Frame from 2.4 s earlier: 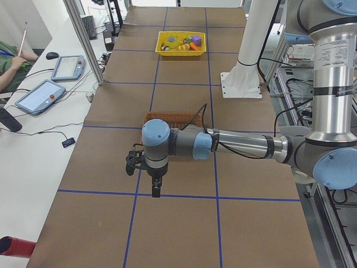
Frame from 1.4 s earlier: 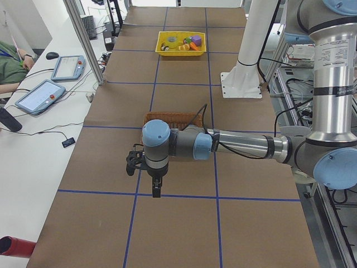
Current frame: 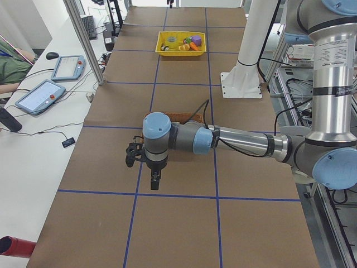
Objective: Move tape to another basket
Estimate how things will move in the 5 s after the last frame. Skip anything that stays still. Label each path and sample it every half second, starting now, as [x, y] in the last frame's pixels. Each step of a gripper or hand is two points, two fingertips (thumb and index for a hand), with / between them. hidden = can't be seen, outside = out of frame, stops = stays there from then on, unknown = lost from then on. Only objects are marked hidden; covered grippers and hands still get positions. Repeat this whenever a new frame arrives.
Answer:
yellow tape roll: [172, 42] [172, 42] [172, 42] [172, 42] [172, 42] [171, 41] [168, 35] [165, 30] [163, 29] [164, 29] [174, 32]
long reacher stick with green handle: [14, 49] [14, 49] [14, 48] [14, 48] [14, 47] [14, 46] [14, 46] [14, 46] hidden hidden [20, 36]
left gripper: [155, 190]/[155, 188] [154, 189]/[154, 187] [153, 189]/[153, 186] [153, 188]/[153, 186] [153, 188]/[153, 186] [152, 188]/[152, 185] [147, 183]/[148, 181] [143, 178]/[144, 176] [140, 159]/[142, 156] [139, 134]/[142, 131] [149, 95]/[153, 95]
right gripper: [171, 8]/[171, 7] [171, 18]/[171, 16] [171, 29]/[171, 26] [171, 38]/[171, 35] [171, 39]/[171, 37] [171, 40]/[171, 38] [167, 33]/[167, 31] [164, 26]/[164, 25] [164, 25]/[164, 23] [166, 25]/[166, 23] [178, 26]/[177, 25]
human hand on the right: [31, 60]/[34, 63] [31, 60]/[34, 62] [31, 60]/[34, 62] [31, 60]/[35, 61] [30, 60]/[34, 62] [30, 60]/[34, 62] [30, 59]/[34, 62] [30, 59]/[34, 61] [28, 57]/[32, 59] [27, 54]/[32, 55] [44, 42]/[54, 44]

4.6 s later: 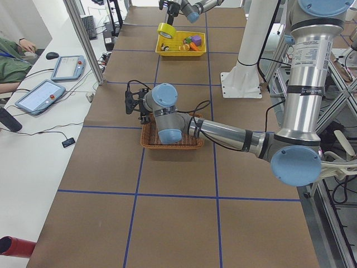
yellow tape roll: [166, 31] [176, 33] [181, 36] [186, 39] [190, 42] [191, 43] [191, 43] [190, 44] [190, 45] [188, 47] [181, 58]
left gripper: [143, 123]/[146, 121] [151, 90]/[155, 90] [159, 71]/[164, 72] [168, 52]/[172, 54] [176, 38]/[182, 40] [180, 37]/[186, 40] [181, 36]/[188, 38] [182, 37]/[188, 39] [184, 39]/[187, 40] [183, 42]/[185, 43] [177, 51]/[179, 52]
right gripper: [169, 26]/[168, 25] [179, 27]/[178, 25] [183, 30]/[183, 28] [187, 33]/[187, 31] [191, 37]/[191, 35] [191, 38]/[191, 35] [191, 38]/[191, 36] [191, 38]/[191, 35] [191, 38]/[191, 34] [190, 38]/[190, 33] [184, 35]/[184, 29]
human hand on the right: [30, 50]/[36, 52] [46, 41]/[56, 43] [51, 41]/[61, 41] [56, 40]/[66, 40] [60, 40]/[71, 39] stops

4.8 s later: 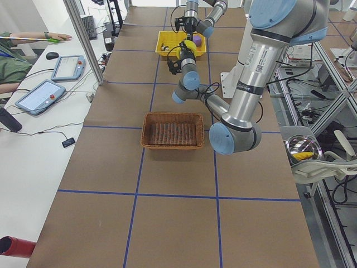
yellow tape roll: [187, 49] [175, 66] [162, 84] [152, 100] [156, 108] [160, 116] [163, 123] [166, 125] [169, 128] stops
long reacher stick with green handle: [25, 39] [25, 39] [25, 39] [25, 39] [25, 39] [25, 39] [25, 39] [25, 39] [25, 38] [23, 38] [16, 39]
left gripper: [182, 43]/[184, 44] [171, 59]/[173, 60] [161, 76]/[163, 77] [152, 92]/[154, 92] [156, 102]/[157, 101] [160, 111]/[160, 110] [162, 122]/[162, 119] [160, 135]/[160, 131] [157, 147]/[158, 142] [154, 163]/[156, 157] [150, 183]/[153, 179]
right gripper: [190, 38]/[190, 32] [177, 33]/[177, 27] [165, 27]/[164, 22] [154, 22]/[153, 18] [159, 19]/[158, 15] [164, 17]/[163, 13] [168, 14]/[167, 11] [169, 12]/[169, 9] [170, 9]/[170, 7] [172, 8]/[172, 6] [174, 8]/[174, 6]
human hand on the right: [60, 40]/[72, 38] [60, 40]/[72, 38] [60, 41]/[72, 38] [60, 41]/[71, 38] [60, 41]/[71, 38] [60, 41]/[71, 38] [60, 41]/[71, 38] [60, 41]/[69, 39] [59, 40]/[68, 39] [55, 41]/[63, 40] [44, 42]/[52, 42]

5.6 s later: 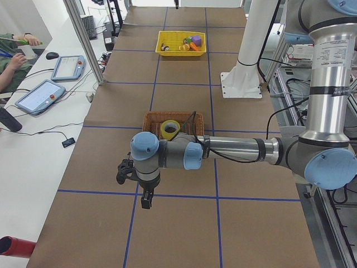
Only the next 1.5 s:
long reacher stick with green handle: [8, 40] [4, 48] [2, 54] [2, 52]
human hand on the left: [20, 54]/[25, 56] [14, 54]/[20, 59] [10, 54]/[16, 61] [10, 55]/[17, 61]
human hand on the right: [31, 43]/[39, 45] [17, 47]/[24, 49] [8, 47]/[11, 47] [11, 37]/[7, 32]

